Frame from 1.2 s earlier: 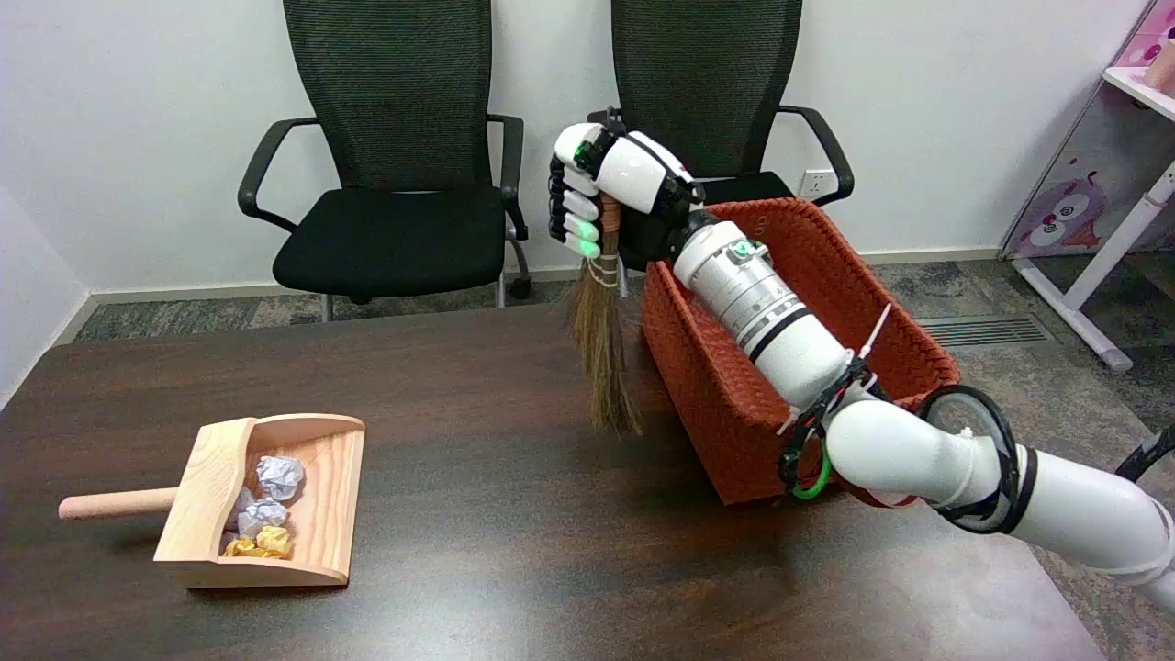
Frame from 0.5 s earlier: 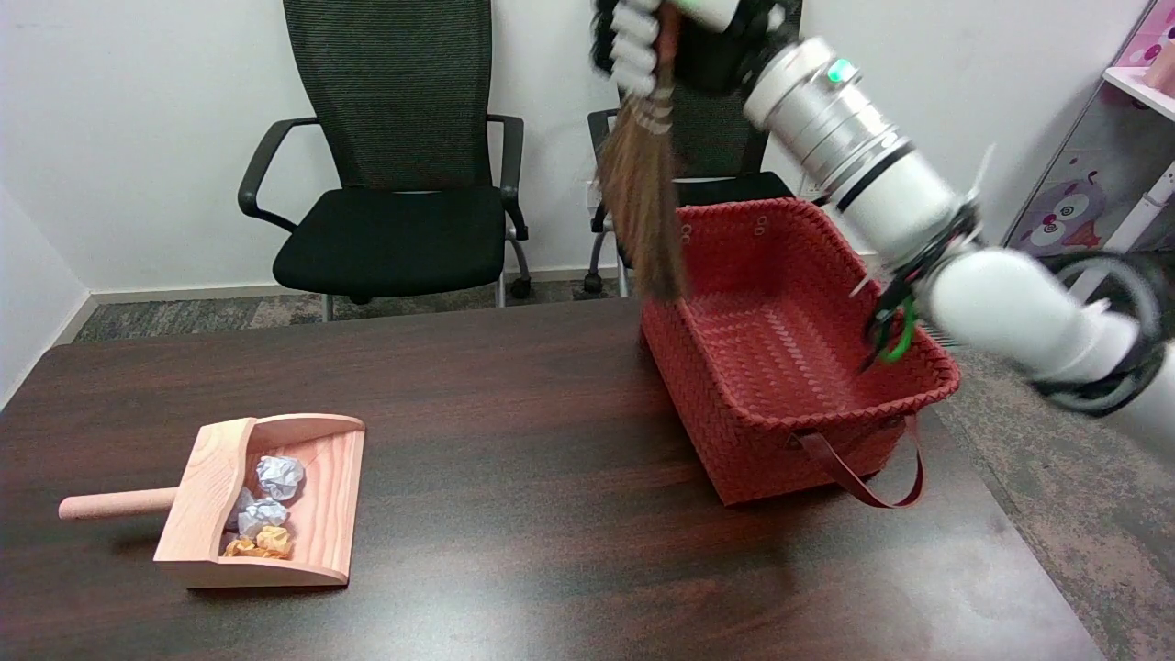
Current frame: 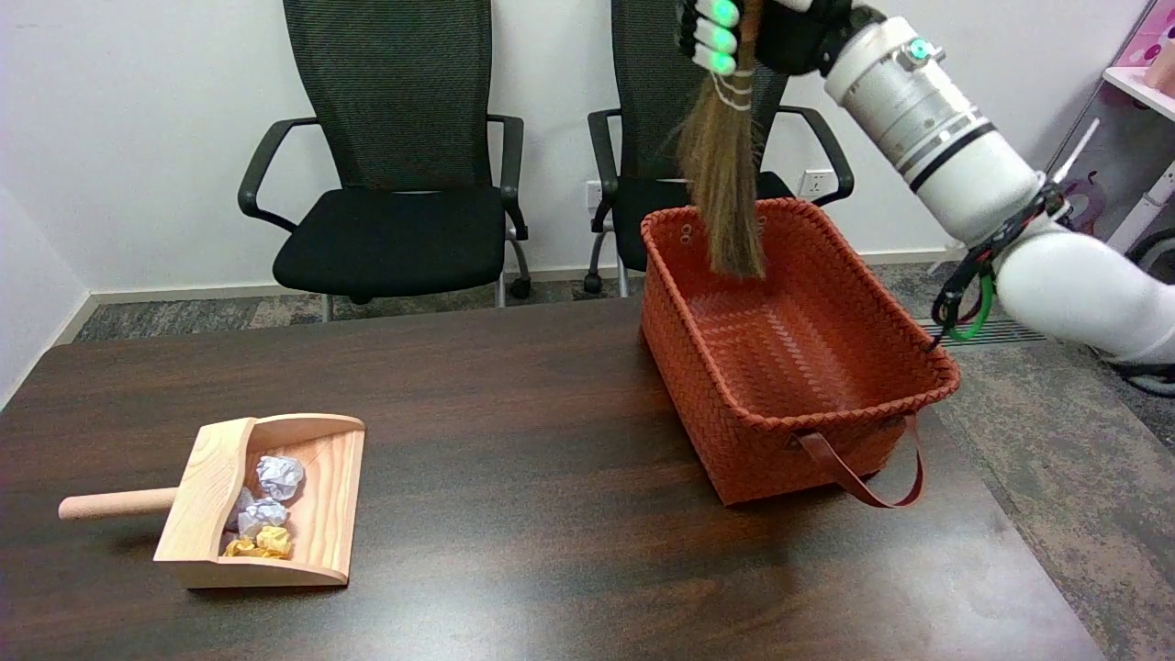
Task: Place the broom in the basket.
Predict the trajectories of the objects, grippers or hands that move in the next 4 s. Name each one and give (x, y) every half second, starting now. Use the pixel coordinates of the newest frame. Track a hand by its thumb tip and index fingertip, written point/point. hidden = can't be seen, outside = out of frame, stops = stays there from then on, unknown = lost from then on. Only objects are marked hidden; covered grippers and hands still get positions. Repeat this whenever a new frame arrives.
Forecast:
small straw broom: (731, 125) (752, 198) (743, 285) (722, 328) (705, 352) stops
white five-fingered robot hand: (723, 0)/(736, 2) (766, 63)/(778, 78) (757, 163)/(771, 184) (715, 225)/(735, 246) (673, 267)/(690, 282) (652, 271)/(627, 260) (639, 262)/(581, 228) (657, 206)/(604, 156) (720, 162)/(696, 97)

